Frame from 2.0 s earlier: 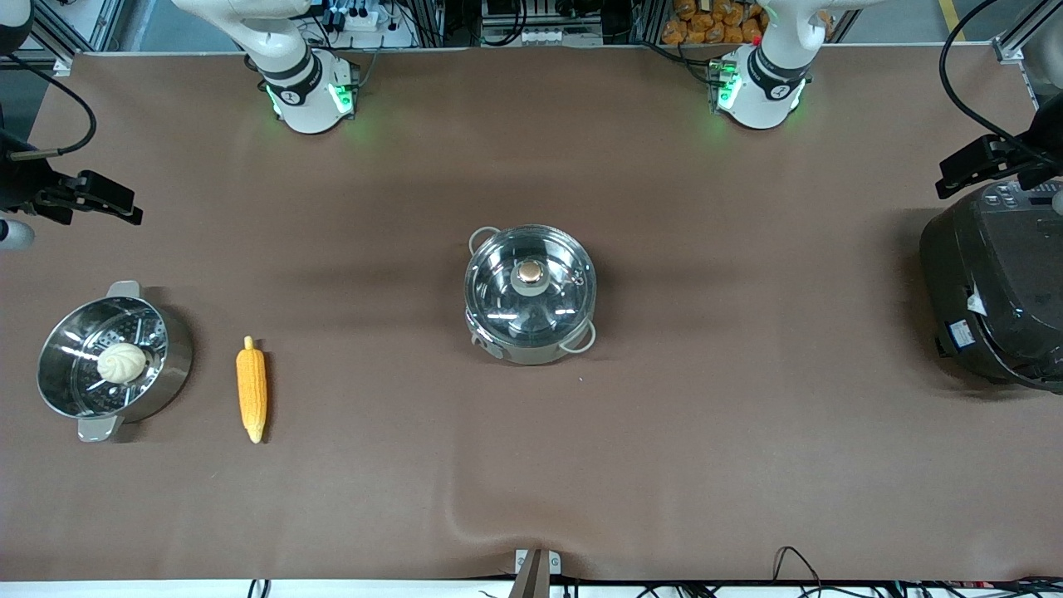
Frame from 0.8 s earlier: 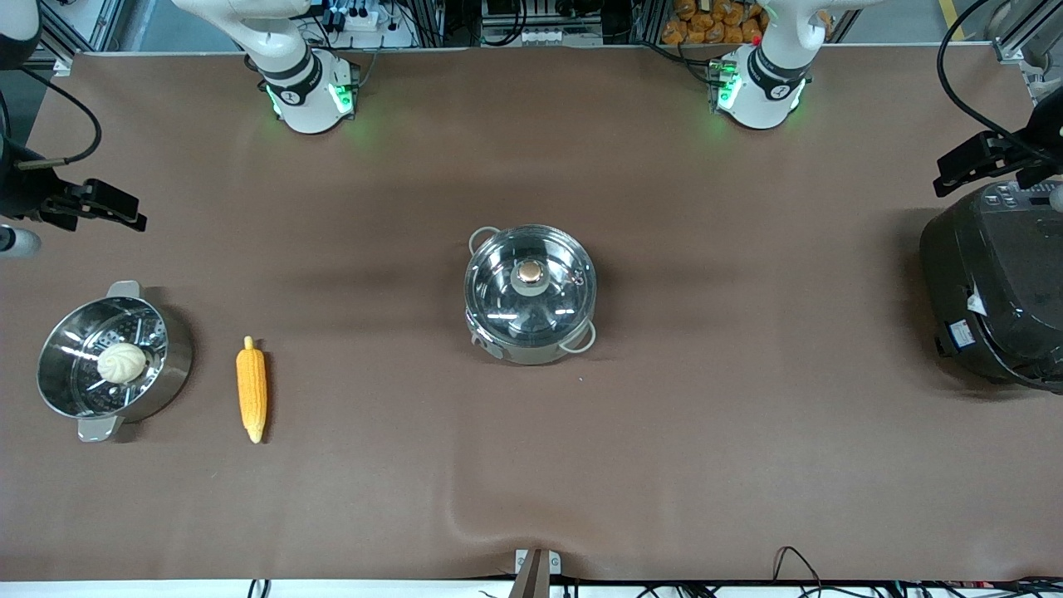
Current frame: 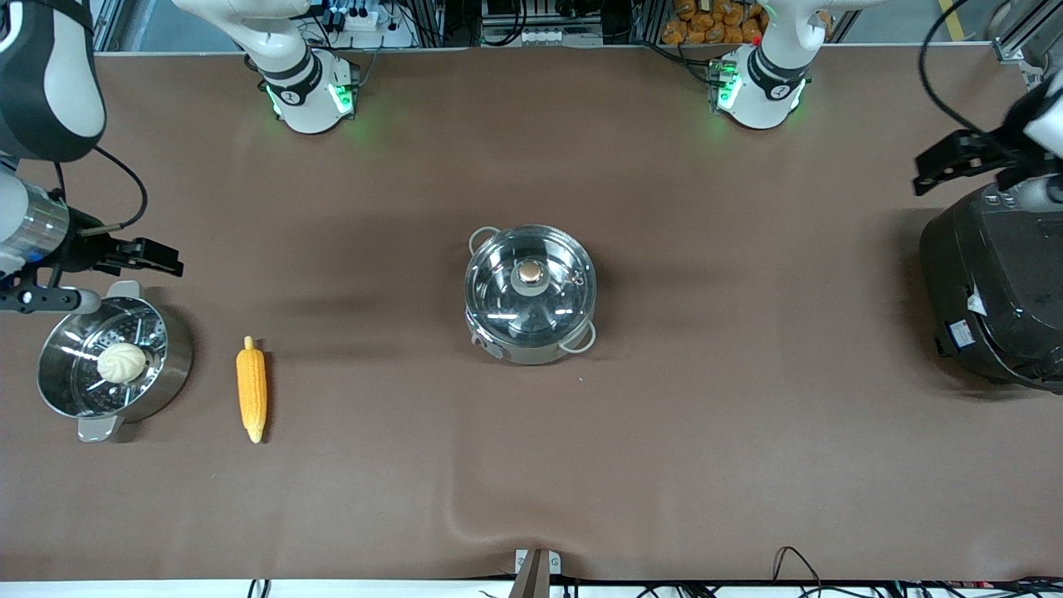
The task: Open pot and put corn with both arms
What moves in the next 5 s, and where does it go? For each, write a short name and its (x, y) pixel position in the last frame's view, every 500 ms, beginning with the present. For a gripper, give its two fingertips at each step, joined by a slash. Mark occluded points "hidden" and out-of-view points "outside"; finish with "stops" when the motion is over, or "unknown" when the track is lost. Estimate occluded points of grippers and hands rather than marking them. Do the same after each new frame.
yellow corn cob: (251, 390) (251, 390) (251, 390) (251, 390) (251, 390) (251, 390) (251, 393) (252, 395) (283, 387) (395, 352) (478, 312)
glass pot lid with knob: (530, 284) (530, 284) (530, 284) (530, 284) (530, 284) (530, 284) (603, 283) (684, 282) (751, 286) (781, 305) (795, 307)
robot's left gripper: (914, 190)/(989, 185) (760, 213)/(826, 199) (593, 251)/(645, 227) (530, 267)/(574, 242) (516, 280)/(557, 254) (514, 286)/(553, 260) (519, 281)/(540, 267) (562, 265)/(588, 251) (769, 292)/(801, 283) (796, 318)/(820, 312) (791, 303)/(813, 297)
robot's right gripper: (122, 270)/(178, 271) (134, 283)/(189, 284) (162, 310)/(213, 312) (196, 350)/(242, 347) (200, 388)/(245, 376) (216, 398)/(259, 384) (234, 393)/(257, 386) (239, 395)/(254, 389) (254, 397)/(270, 388) (381, 362)/(395, 348) (470, 315)/(481, 300)

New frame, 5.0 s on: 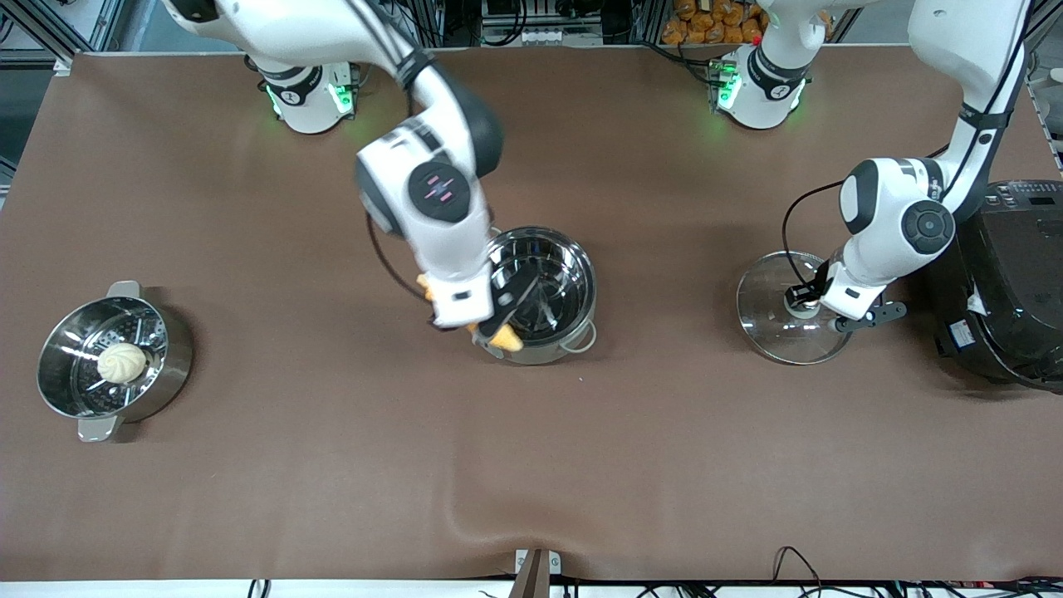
yellow corn cob: (473, 316) (522, 275) (525, 274) (526, 283) (528, 292) stops
robot's left gripper: (792, 303)/(814, 297) (788, 311)/(821, 302) (860, 296)/(914, 282) (881, 235)/(940, 221) (877, 225)/(936, 211) (871, 226)/(936, 213) (879, 240)/(946, 229) (901, 229)/(970, 221) (913, 218)/(983, 213) (890, 214)/(958, 208) (895, 208)/(963, 200)
robot's right gripper: (464, 319)/(475, 305) (513, 280)/(521, 267) (516, 281)/(523, 268) (513, 290)/(528, 263) (449, 319)/(483, 283) (317, 352)/(367, 323) (148, 317)/(210, 298) (90, 228)/(157, 226) (61, 205)/(125, 211) stops

